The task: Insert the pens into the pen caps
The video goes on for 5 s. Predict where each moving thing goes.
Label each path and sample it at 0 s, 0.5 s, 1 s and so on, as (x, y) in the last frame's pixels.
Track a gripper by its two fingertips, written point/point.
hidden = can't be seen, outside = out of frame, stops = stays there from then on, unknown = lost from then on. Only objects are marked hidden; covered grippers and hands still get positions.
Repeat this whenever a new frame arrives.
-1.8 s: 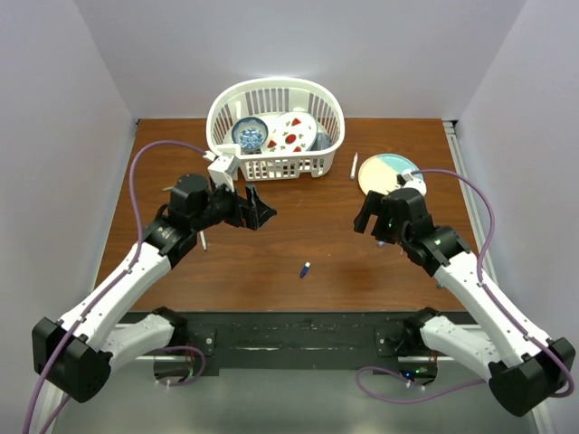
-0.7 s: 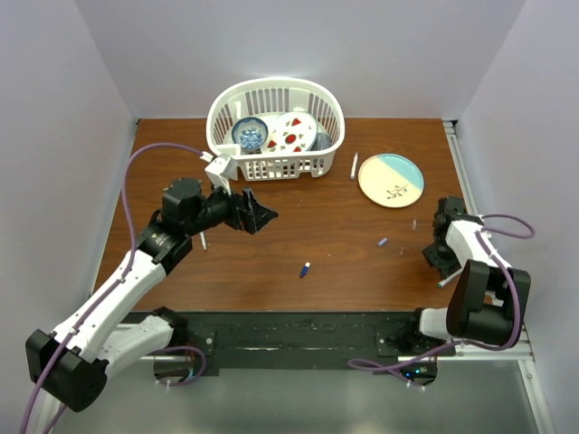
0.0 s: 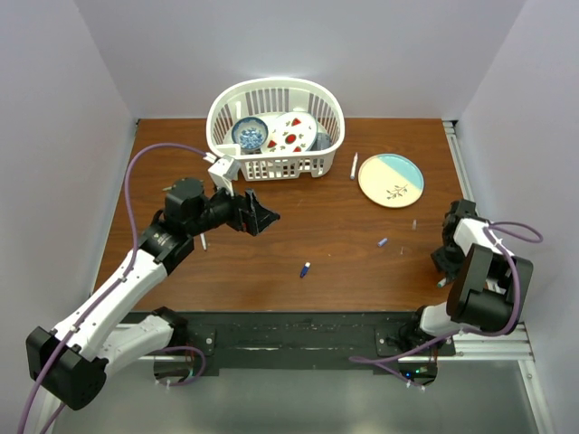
white marker with teal end: (453, 276) (452, 273) (446, 264) (405, 231) (333, 218) (314, 237) (309, 251) (308, 251) (308, 251) (317, 252) (327, 247)
robot's left gripper: (257, 204)/(278, 215) (255, 203)/(277, 214) (253, 202)/(275, 212) (267, 209)/(286, 210) (290, 203)/(304, 200) (319, 212)/(321, 212) (306, 212)/(307, 212) (260, 220)/(280, 215) (236, 212)/(257, 207) (227, 213)/(249, 208) (217, 209)/(239, 203)
robot's right gripper: (441, 271)/(450, 282) (445, 273)/(446, 275) (442, 270)/(442, 271) (414, 231)/(415, 232) (329, 228)/(330, 228) (317, 230)/(317, 230) (320, 239)/(328, 239) (315, 248)/(326, 248) (304, 236)/(315, 234) (306, 240)/(311, 238) (314, 243)/(315, 241)

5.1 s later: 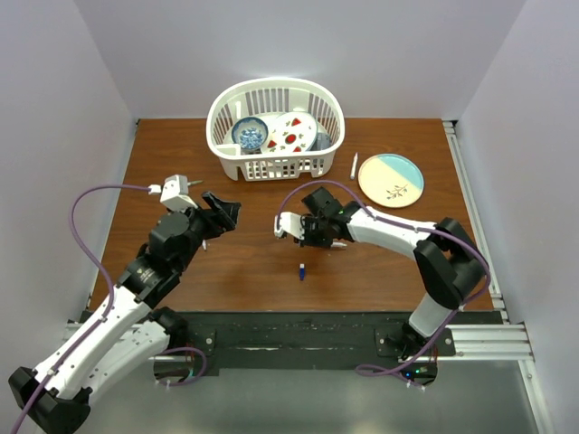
white marker with teal end: (329, 245) hidden hidden (327, 245) (327, 245) (327, 242) (312, 225) (304, 223) (296, 221) (292, 223) (289, 226)
robot's left gripper: (216, 209)/(238, 203) (215, 209)/(237, 203) (214, 208)/(236, 202) (209, 210)/(232, 204) (210, 210)/(232, 205) (217, 213)/(240, 209) (253, 223)/(271, 220) (283, 223)/(296, 222) (273, 210)/(290, 208) (281, 208)/(294, 209) (293, 213)/(294, 213)
robot's right gripper: (313, 243)/(313, 241) (313, 251)/(311, 245) (301, 223)/(310, 220) (318, 237)/(325, 244) (321, 238)/(326, 247) (324, 243)/(325, 244) (313, 231)/(313, 231) (294, 223)/(295, 223) (293, 224)/(294, 223) (290, 228)/(290, 228) (282, 234)/(287, 232)

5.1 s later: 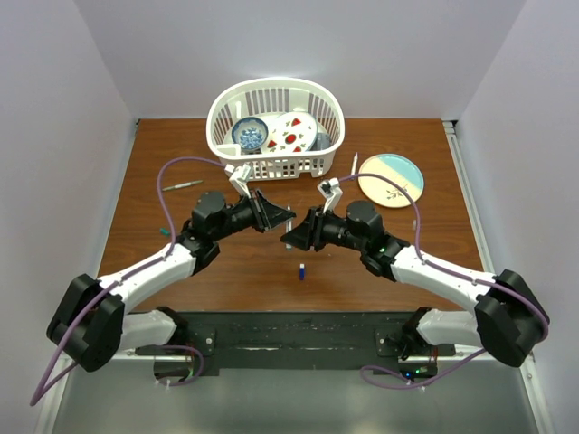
white marker with teal end: (289, 227) (291, 225) (301, 225) (305, 231) (309, 230) (314, 230) (322, 229) (349, 223) (362, 220) stops
teal pen cap: (165, 231) (165, 231) hidden hidden (165, 231) hidden hidden hidden hidden (257, 248) (257, 248)
robot's left gripper: (293, 213)/(294, 213) (284, 210)/(297, 211) (200, 215)/(211, 200) (164, 231)/(170, 217) (160, 231)/(165, 221) (163, 233)/(164, 230) (188, 199)/(188, 199) (262, 225)/(262, 225) (259, 242)/(259, 250) (247, 176)/(262, 205) (231, 185)/(257, 175)
robot's right gripper: (281, 238)/(286, 236) (282, 244)/(283, 243) (293, 243)/(294, 243) (298, 248)/(300, 247) (302, 246)/(304, 245) (305, 246)/(307, 245) (313, 243)/(315, 242) (338, 234)/(340, 233) (348, 234)/(351, 233) stops

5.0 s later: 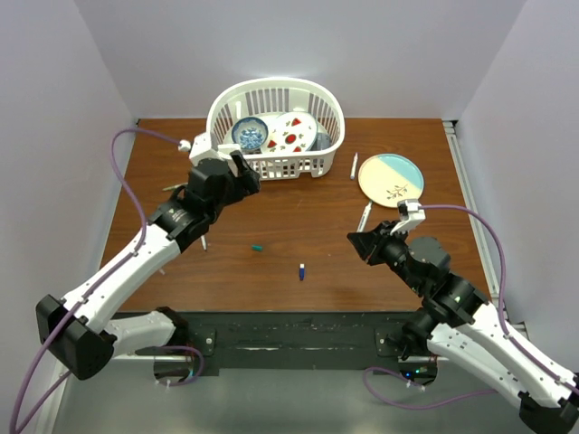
white marker with teal end: (364, 222) (367, 222) (372, 222) (374, 222) (329, 234) (302, 239) (298, 239) stops
teal pen cap: (257, 248) (257, 248) (257, 248) (256, 250) (274, 212) (288, 197) (290, 204) (292, 210) (294, 212) stops
robot's left gripper: (231, 184)/(257, 175) (249, 251)/(256, 237) (252, 252)/(256, 243) (254, 251)/(254, 251) (274, 210)/(274, 210) (286, 192)/(286, 192) (290, 200)/(290, 200) (291, 203)/(291, 203) (293, 207)/(293, 207) stops
robot's right gripper: (349, 234)/(352, 234) (353, 234)/(355, 234) (358, 234)/(360, 234) (359, 235)/(362, 234) (319, 249)/(321, 248) (295, 257)/(297, 256) (290, 256)/(291, 255) stops

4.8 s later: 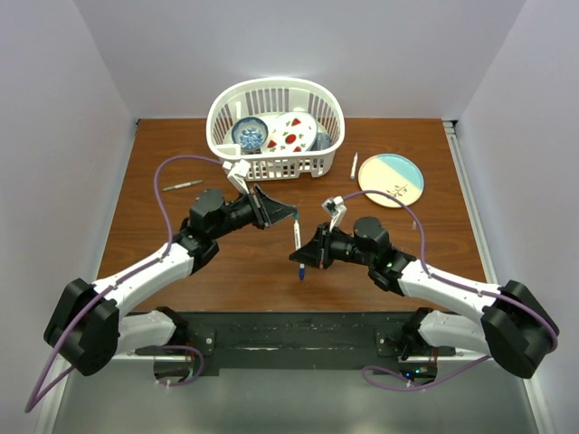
white marker with teal end: (298, 239) (298, 239) (298, 239) (296, 236) (298, 231) (299, 238) (299, 238) (297, 238) (292, 236) (285, 237) (285, 233)
teal pen cap: (296, 214) (295, 213) (295, 214) (293, 216) (295, 210) (296, 216) (296, 217) (294, 218) (286, 216) (278, 218) (278, 214)
robot's left gripper: (295, 209)/(295, 209) (294, 207)/(294, 207) (294, 210)/(294, 210) (294, 217)/(295, 217) (292, 218)/(299, 227) (298, 213)/(301, 222) (300, 212)/(302, 219) (299, 213)/(299, 213) (289, 213)/(289, 214) (281, 218)/(281, 218) (282, 212)/(282, 213)

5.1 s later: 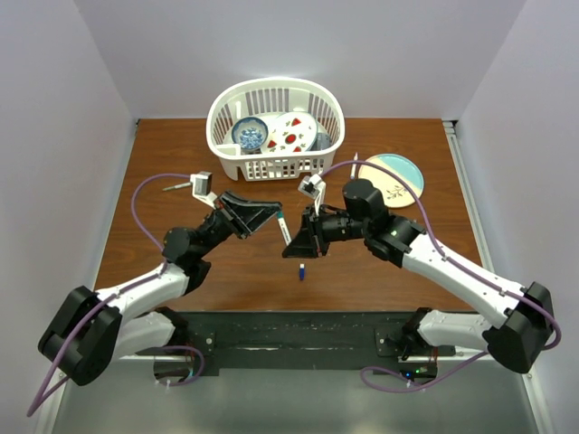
white marker with teal end: (285, 231) (288, 228) (287, 225) (287, 216) (288, 228) (280, 239) (272, 244) stops
teal pen cap: (279, 212) (283, 208) (282, 207) (282, 198) (281, 206) (277, 218) (270, 225) (270, 228) stops
short thin white pen: hidden hidden hidden (203, 238) (203, 238) (203, 238) (203, 238) (203, 238) (203, 238) (212, 236) (239, 230)
robot's left gripper: (284, 211)/(284, 211) (288, 210)/(288, 210) (286, 210)/(286, 210) (292, 200)/(292, 201) (283, 203)/(283, 203) (277, 217)/(277, 216) (269, 222)/(271, 222) (242, 212)/(258, 208) (193, 229)/(207, 221) (196, 240)/(202, 237) (231, 231)/(231, 231)
robot's right gripper: (283, 249)/(284, 247) (288, 244)/(289, 242) (287, 244)/(288, 242) (285, 232)/(286, 230) (303, 226)/(312, 215) (312, 251)/(327, 236) (314, 250)/(331, 236) (317, 246)/(335, 232) stops

